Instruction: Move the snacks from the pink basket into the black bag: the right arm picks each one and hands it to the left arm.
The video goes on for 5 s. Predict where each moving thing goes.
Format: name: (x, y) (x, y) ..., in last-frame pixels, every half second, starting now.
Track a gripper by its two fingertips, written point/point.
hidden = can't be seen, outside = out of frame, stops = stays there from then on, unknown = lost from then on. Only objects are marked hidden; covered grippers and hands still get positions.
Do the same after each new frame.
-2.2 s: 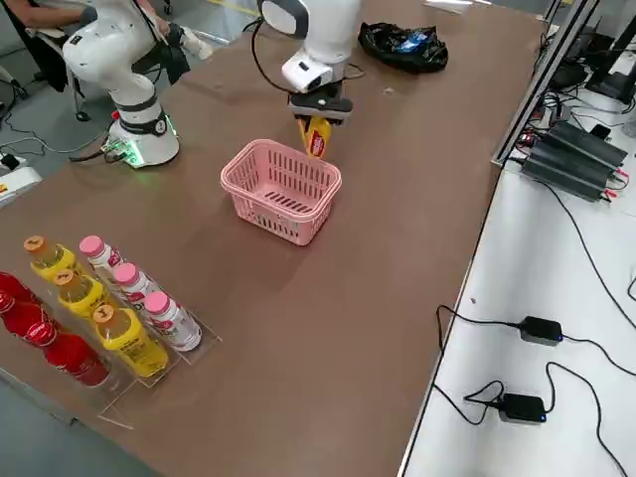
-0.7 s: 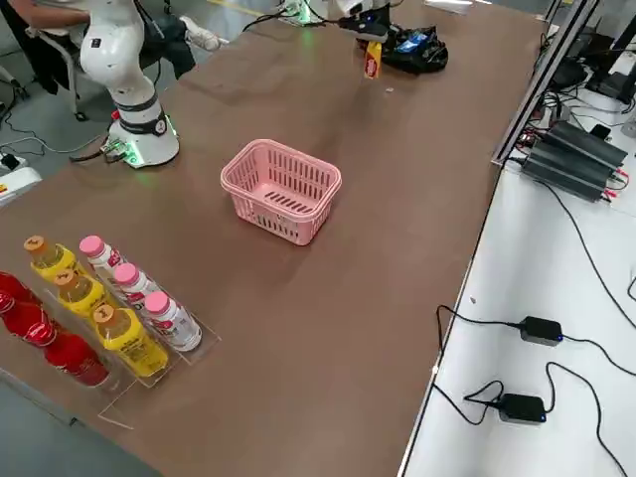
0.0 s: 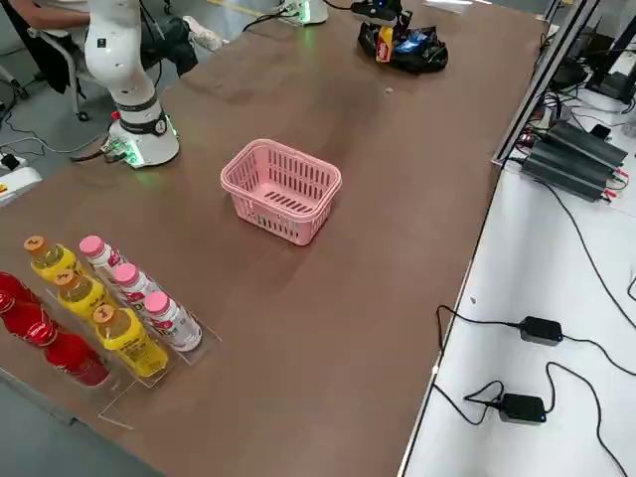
robot's left gripper: outside outside outside outside (410, 3)/outside (405, 4)/(396, 2) (408, 1)/outside outside outside (425, 2)/outside (417, 18)/(413, 14)
robot's right gripper: (382, 36)/(393, 39) (388, 33)/(398, 35) (389, 32)/(399, 34) (386, 32)/(397, 34) (388, 30)/(398, 33) (387, 30)/(398, 33) (386, 25)/(404, 29) (379, 26)/(407, 30) (367, 52)/(396, 47) (358, 67)/(378, 59) (357, 87)/(372, 73)

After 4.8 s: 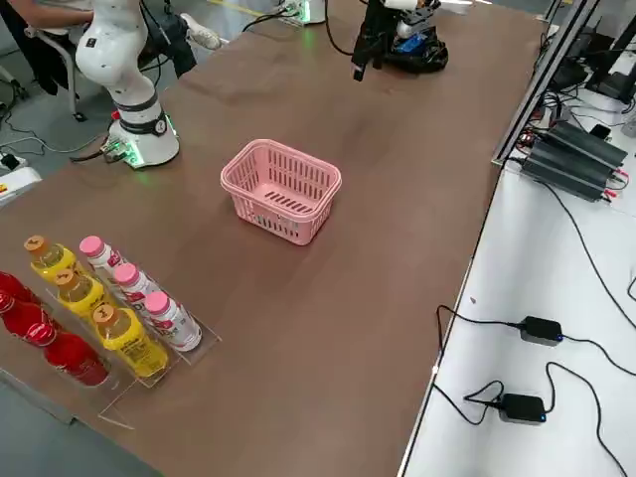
robot's left gripper: (418, 15)/(413, 11) (418, 23)/(413, 20) (425, 25)/(417, 20) (437, 22)/(422, 14) (452, 5)/outside outside outside outside outside outside outside
robot's right gripper: (358, 79)/(375, 68) (346, 108)/(359, 91) (316, 136)/(331, 117) (292, 161)/(311, 141) (289, 172)/(307, 152) (292, 177)/(308, 158) (291, 194)/(306, 175) (289, 207)/(305, 187) (288, 210)/(304, 191) (292, 215)/(307, 197) (292, 217)/(305, 198)

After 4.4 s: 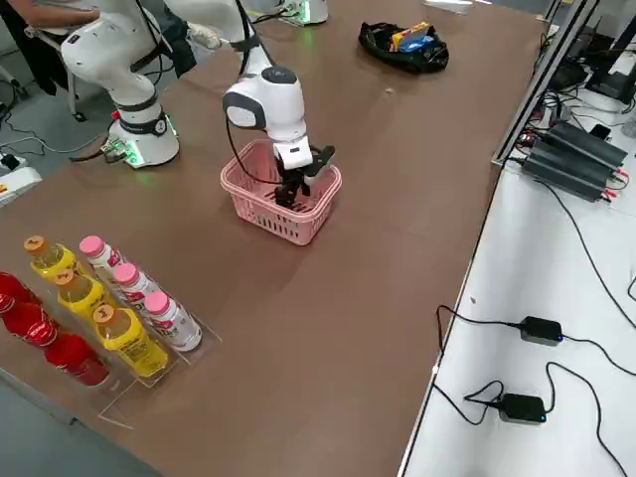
robot's right gripper: (291, 214)/(306, 195) (292, 217)/(306, 198) (289, 221)/(302, 202) (290, 224)/(303, 205) (293, 226)/(305, 208) (295, 227)/(306, 209) (294, 227)/(306, 209) (295, 228)/(304, 212) (295, 228)/(303, 214) (296, 226)/(302, 217) (298, 224)/(301, 219)

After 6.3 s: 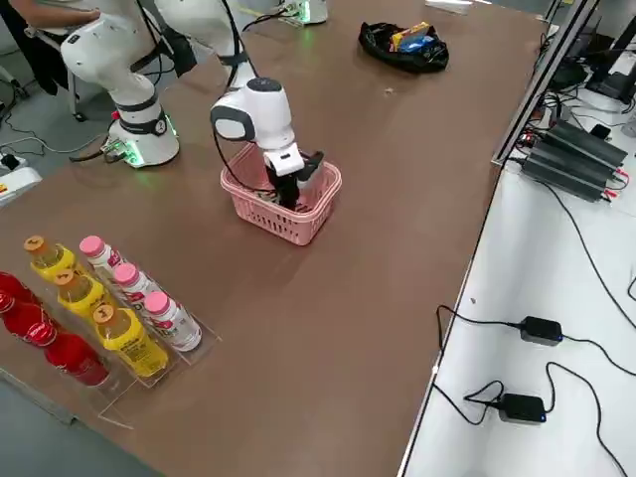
teal snack packet: (273, 209) (270, 199) (267, 190) (273, 161) (289, 133) (305, 104) (314, 87) hidden hidden hidden hidden
robot's right gripper: (293, 217)/(293, 217) (287, 209)/(287, 209) (286, 199)/(286, 199) (292, 175)/(292, 174) (302, 154)/(303, 154) (317, 125)/(317, 124) (337, 97)/(337, 97) (354, 78)/(355, 77) (374, 57)/(375, 57) (386, 44)/(387, 44) (390, 38)/(390, 38)

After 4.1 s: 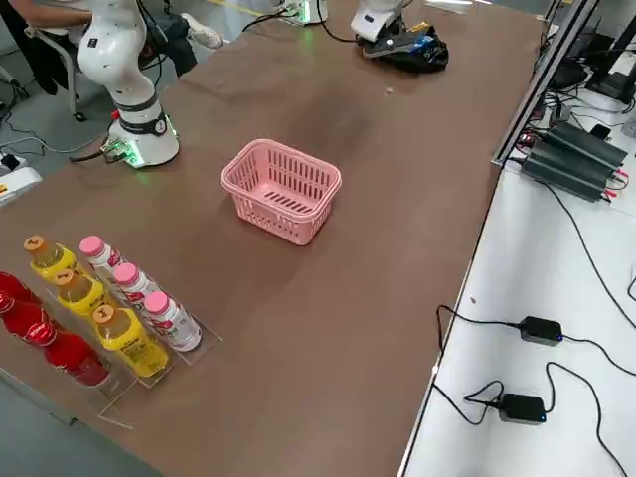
robot's right gripper: (378, 53)/(378, 53) (388, 42)/(388, 42) (389, 37)/(390, 37) (389, 35)/(390, 35) (390, 34)/(390, 34) (390, 34)/(390, 34) (390, 34)/(390, 34) (391, 33)/(392, 33) (385, 34)/(404, 31) (378, 40)/(409, 30) (368, 74)/(392, 57)

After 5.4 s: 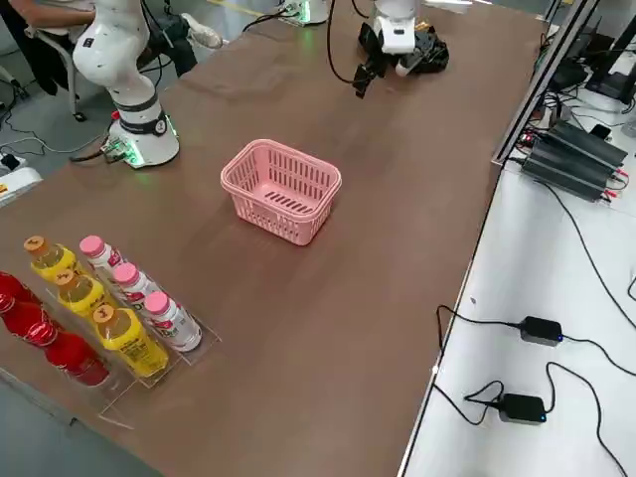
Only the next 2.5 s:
robot's left gripper: outside (403, 3)/(403, 1) (413, 6)/outside outside outside outside
robot's right gripper: (359, 96)/(378, 77) (340, 112)/(358, 91) (319, 92)/(338, 72) (306, 95)/(324, 74) (306, 90)/(324, 72) (284, 107)/(308, 88)

